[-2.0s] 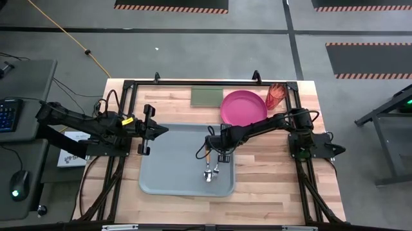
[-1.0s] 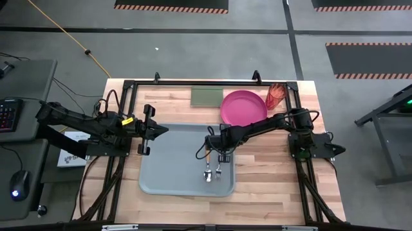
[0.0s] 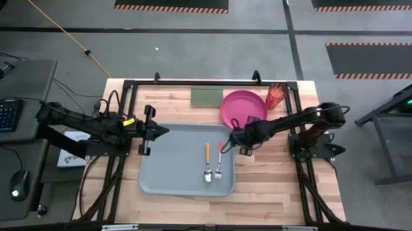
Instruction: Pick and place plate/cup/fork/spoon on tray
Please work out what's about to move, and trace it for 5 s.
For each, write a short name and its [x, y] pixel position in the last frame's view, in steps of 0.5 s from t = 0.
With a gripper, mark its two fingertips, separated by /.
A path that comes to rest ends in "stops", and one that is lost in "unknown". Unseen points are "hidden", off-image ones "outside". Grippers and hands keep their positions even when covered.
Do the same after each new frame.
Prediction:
pink plate: [244, 110] [244, 109] [247, 108] [235, 106] [208, 116] [175, 144] [176, 151] [177, 156] stops
robot's left gripper: [169, 130]/[169, 130] [168, 129]/[168, 129] [161, 136]/[161, 136] [158, 136]/[158, 136] [158, 135]/[158, 135] [160, 134]/[160, 134] [162, 132]/[162, 132] stops
robot's right gripper: [244, 139]/[246, 131] [244, 132]/[246, 125] [243, 131]/[243, 130] [230, 126]/[230, 125] [209, 140]/[209, 140] [185, 165]/[185, 165] [187, 175]/[187, 175] [189, 181]/[188, 178] [212, 159]/[211, 152] [258, 116]/[264, 111] [275, 94]/[282, 91]

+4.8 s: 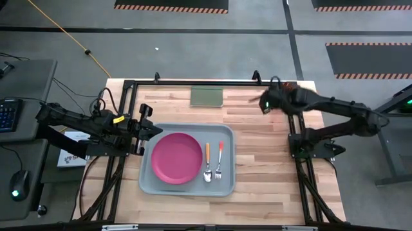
pink plate: [177, 158] [177, 158] [177, 158] [177, 158] [177, 158] [177, 158] [177, 158] [177, 158] [181, 155] [185, 150] [186, 149]
translucent red cup: [283, 96] [283, 96] [283, 96] [283, 95] [274, 95] [233, 108] [186, 152] [166, 173] [163, 174] [165, 169] [168, 165]
robot's left gripper: [162, 130]/[162, 130] [164, 131]/[164, 131] [164, 131]/[164, 131] [164, 131]/[164, 131] [164, 131]/[164, 131] [166, 124]/[166, 124] [163, 113]/[163, 113] [161, 116]/[161, 116] [162, 116]/[162, 116] [162, 116]/[162, 116] [164, 126]/[164, 129]
robot's right gripper: [271, 97]/[278, 94] [277, 93]/[284, 90] [274, 96]/[280, 93] [274, 97]/[280, 94] [272, 97]/[273, 97] [231, 116]/[231, 116] [192, 160]/[192, 160] [173, 182]/[173, 182] [170, 180]/[170, 180] [173, 175]/[173, 175] [181, 170]/[181, 170]

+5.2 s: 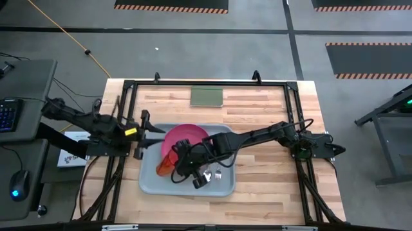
translucent red cup: [169, 162] [167, 173] [169, 171] [169, 173] [169, 174] [168, 175] [170, 178] [182, 183] [191, 182] stops
robot's right gripper: [179, 169]/[179, 169] [178, 178]/[178, 178] [180, 178]/[180, 178] [179, 179]/[178, 178] [176, 181]/[174, 177] [171, 183]/[168, 178] [167, 185]/[164, 180] [166, 185]/[163, 179] [196, 167]/[194, 161] [217, 169]/[217, 163] [212, 174]/[211, 168]

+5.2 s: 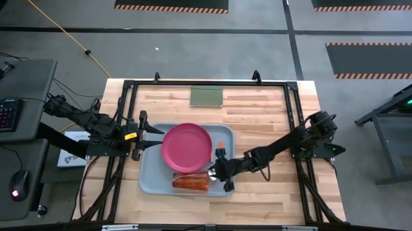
translucent red cup: [191, 182] [191, 182] [190, 182] [188, 183] [184, 179] [180, 174] [184, 176] [189, 177] [198, 176] [199, 176] [196, 178]
robot's left gripper: [164, 133]/[163, 142] [166, 134]/[165, 143] [166, 134]/[165, 142] [166, 134]/[165, 142] [166, 133]/[165, 141] [154, 119]/[154, 128] stops
robot's right gripper: [209, 175]/[208, 170] [208, 176]/[206, 171] [203, 177]/[202, 172] [200, 176]/[199, 173] [187, 163]/[187, 163] [183, 165]/[183, 165] [184, 169]/[184, 169] [193, 165]/[193, 165] [199, 163]/[199, 163] [199, 165]/[199, 164] [199, 169]/[199, 166]

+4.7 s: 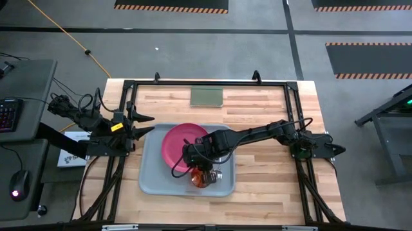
translucent red cup: [200, 178] [192, 178] [195, 175] [195, 175] [195, 175] [195, 175] [195, 175] [195, 175] [196, 176] [194, 179] [183, 178]
robot's left gripper: [155, 119]/[155, 127] [155, 119]/[155, 127] [155, 119]/[155, 127] [158, 123]/[159, 131] [163, 125]/[163, 133] [177, 134]/[177, 141] [187, 153]/[188, 160] [188, 160]/[188, 166] [190, 167]/[191, 174] [191, 169]/[191, 172] [191, 170]/[191, 170]
robot's right gripper: [199, 167]/[199, 166] [196, 170]/[195, 166] [200, 161]/[198, 155] [217, 156]/[217, 150] [237, 147]/[238, 141] [237, 122]/[239, 118] stops

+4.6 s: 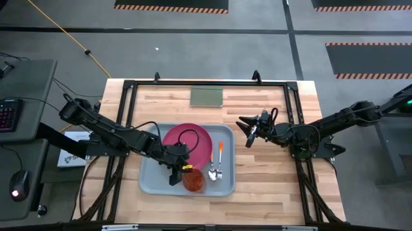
translucent red cup: [194, 180] [180, 177] [166, 174] [156, 173] [153, 176] [151, 177] stops
robot's left gripper: [191, 169]/[191, 172] [191, 171]/[191, 171] [171, 158]/[171, 158] [151, 159]/[151, 159] [148, 163]/[148, 163] [149, 162]/[149, 162] [148, 161]/[149, 164] [152, 158]/[152, 165] [174, 124]/[175, 132] [187, 110]/[188, 110] [165, 118]/[165, 118]

